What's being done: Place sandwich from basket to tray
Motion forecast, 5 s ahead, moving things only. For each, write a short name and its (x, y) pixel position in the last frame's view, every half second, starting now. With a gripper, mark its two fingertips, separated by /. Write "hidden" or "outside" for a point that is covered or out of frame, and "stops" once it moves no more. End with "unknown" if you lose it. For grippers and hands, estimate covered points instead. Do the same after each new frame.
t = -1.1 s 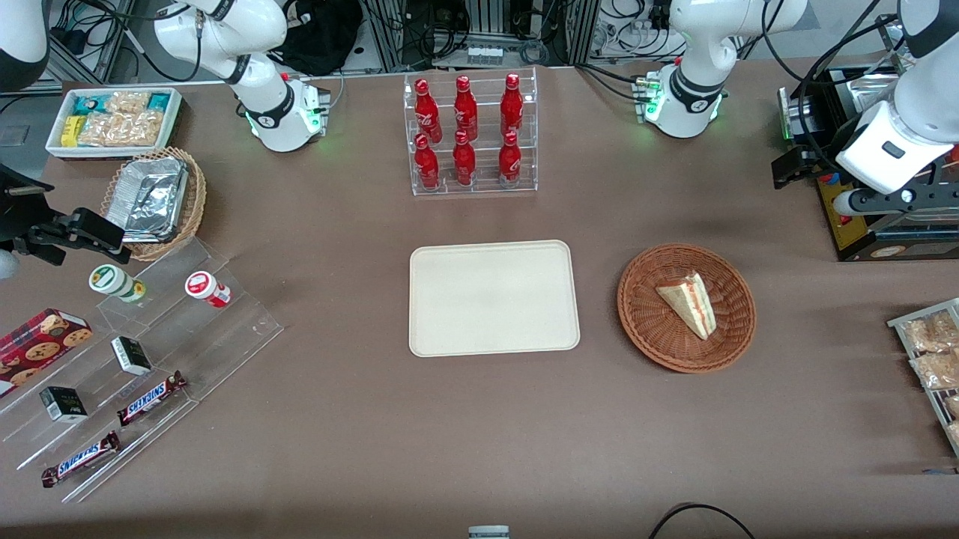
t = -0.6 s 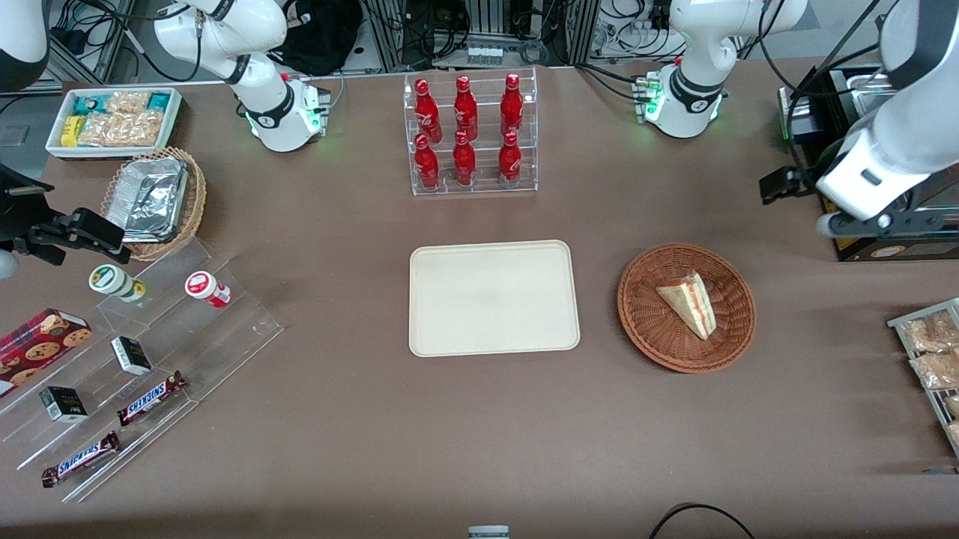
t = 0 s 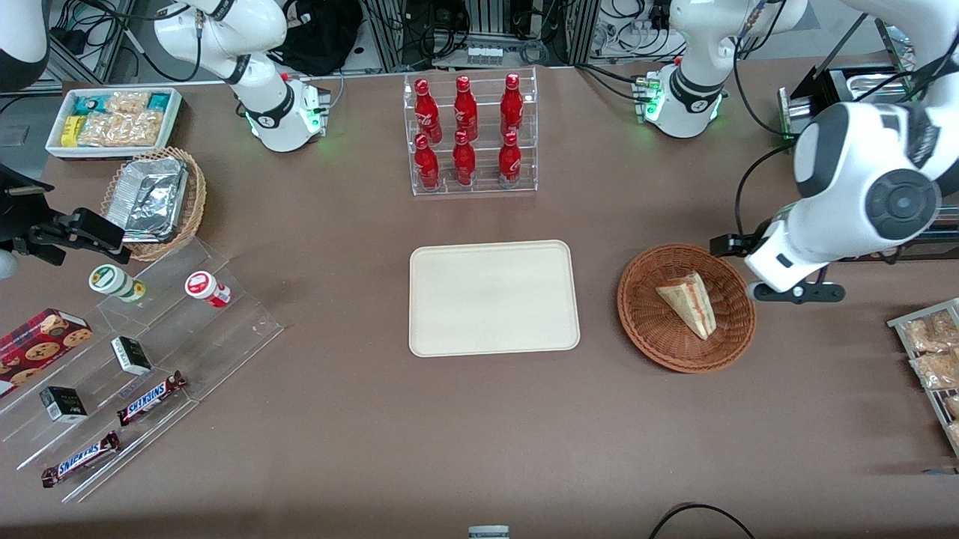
triangular sandwich: (689, 304) (689, 304) (689, 304) (690, 307) (691, 308) (694, 308) (699, 307) (658, 310) (593, 308) (533, 311) (506, 310)
gripper: (719, 252)/(769, 252) (696, 269)/(742, 268) (685, 277)/(725, 266) (678, 291)/(710, 269) (674, 299)/(702, 273) (674, 296)/(694, 278) (689, 293)/(697, 286) (657, 287)/(663, 284) (581, 281)/(587, 280) (522, 285)/(528, 283) (493, 284)/(499, 282)

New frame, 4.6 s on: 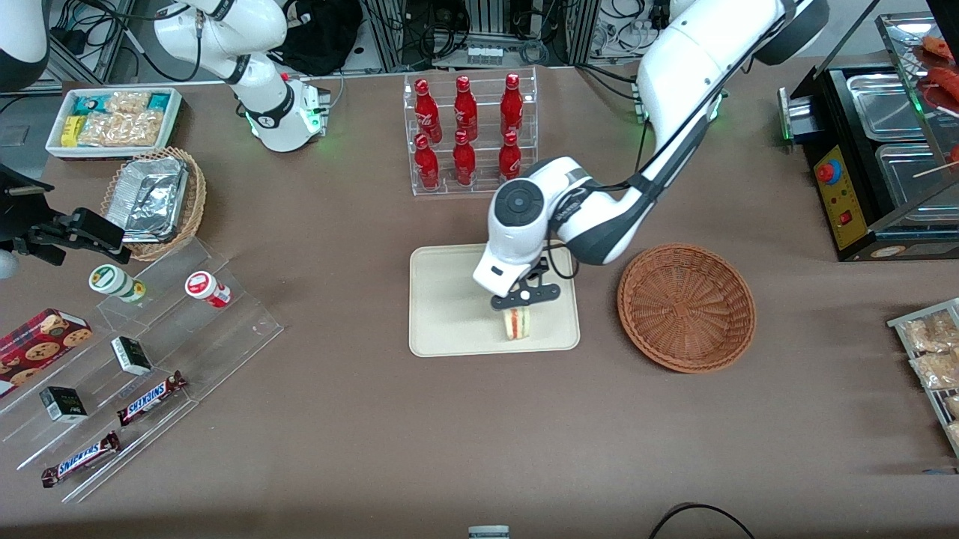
triangular sandwich: (515, 311) (502, 309) (496, 305) stops
gripper: (510, 285)/(516, 284) (489, 284)/(495, 282) (490, 284)/(496, 283) (487, 279)/(495, 277) (470, 281)/(506, 272) (515, 276)/(559, 258) (582, 300)/(627, 279) (637, 284)/(685, 265) (667, 250)/(719, 238) (711, 224)/(765, 217) (761, 198)/(818, 195)

